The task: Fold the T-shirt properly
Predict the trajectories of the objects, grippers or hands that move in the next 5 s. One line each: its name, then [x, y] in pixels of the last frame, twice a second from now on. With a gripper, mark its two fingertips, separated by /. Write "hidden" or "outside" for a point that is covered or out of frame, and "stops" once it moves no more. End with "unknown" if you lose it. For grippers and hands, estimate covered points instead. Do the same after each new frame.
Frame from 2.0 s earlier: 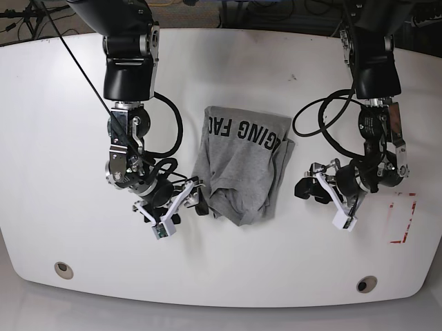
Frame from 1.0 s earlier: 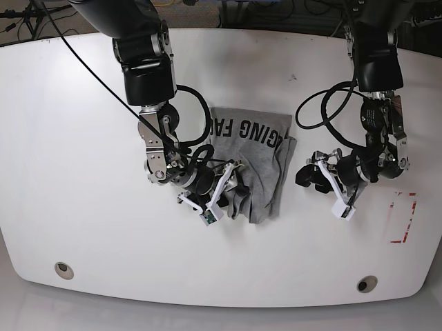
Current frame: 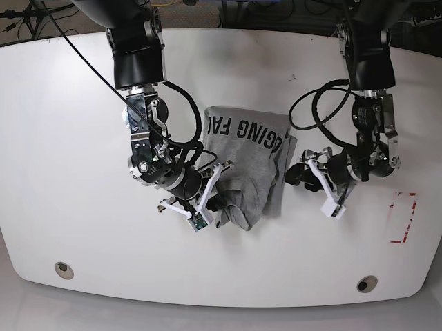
robot's left gripper: [309, 192]/[292, 186] [282, 198]/[266, 192] [281, 201]/[264, 194] [243, 219]/[227, 214] [246, 209]/[231, 205] [271, 203]/[254, 201] [283, 210]/[267, 207] [292, 238]/[276, 234] [259, 215]/[244, 214] [262, 210]/[247, 210] [290, 231]/[275, 230]
robot's right gripper: [225, 207]/[222, 208] [219, 197]/[208, 204] [214, 208]/[186, 222] [200, 213]/[174, 223] [214, 198]/[203, 202] [219, 189]/[208, 192] [206, 212]/[195, 217] [206, 216]/[194, 222] [216, 207]/[205, 211] [202, 198]/[192, 201] [197, 200]/[187, 204]

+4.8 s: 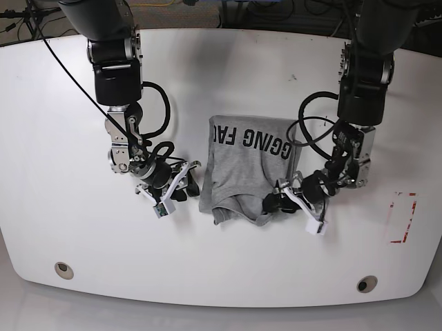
grey printed T-shirt: [250, 169] [250, 170] [250, 170] [250, 170] [250, 170] [250, 170] [248, 170] [246, 170] [244, 170] [239, 169] [237, 168]
robot's left gripper: [282, 216]/[267, 215] [317, 253]/[301, 251] [401, 205]/[386, 206] [413, 176]/[398, 177] [334, 189]/[317, 184] [281, 184]/[264, 178] [270, 179]/[254, 175] [267, 176]/[258, 174] [273, 175]/[268, 174] [288, 171]/[283, 169] [296, 179]/[284, 176]
robot's right gripper: [196, 197]/[186, 200] [197, 214]/[186, 219] [230, 197]/[218, 204] [266, 167]/[255, 175] [236, 180]/[224, 187] [217, 172]/[206, 177] [213, 174]/[192, 183] [228, 167]/[213, 172] [218, 169]/[211, 172] [208, 170]/[201, 172] [217, 176]/[195, 185]

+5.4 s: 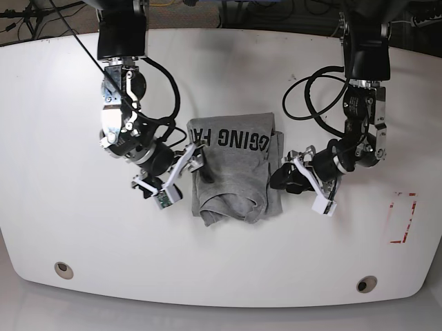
grey printed T-shirt: [237, 168] [237, 171] [236, 175] [236, 178] [308, 179] [364, 158] [408, 134] [431, 121] [435, 118] stops
robot's left gripper: [288, 193]/[275, 189] [244, 218]/[227, 213] [235, 202]/[209, 195] [246, 193]/[222, 184] [306, 196]/[283, 186] [379, 168]/[358, 156] [416, 149]/[396, 137] [437, 139]/[419, 125] [436, 163]/[418, 147] [391, 197]/[367, 183] [336, 178]/[308, 170]
robot's right gripper: [211, 184]/[185, 196] [140, 192]/[112, 197] [128, 179]/[100, 183] [129, 175]/[102, 179] [130, 175]/[102, 180] [137, 174]/[110, 178] [147, 165]/[119, 169] [148, 149]/[120, 155] [150, 141]/[122, 149] [138, 153]/[110, 161] [128, 134]/[101, 139]

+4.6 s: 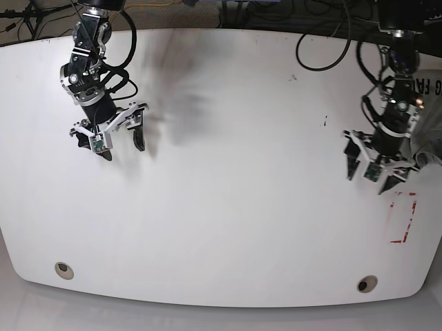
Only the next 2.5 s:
robot's left gripper: [379, 197]/[354, 184] [330, 164]/[302, 156] [313, 80]/[284, 73] [302, 9]/outside outside outside
robot's right gripper: [139, 152]/[111, 160] [128, 124]/[101, 128] [130, 72]/[104, 76] [144, 21]/[118, 24] outside outside

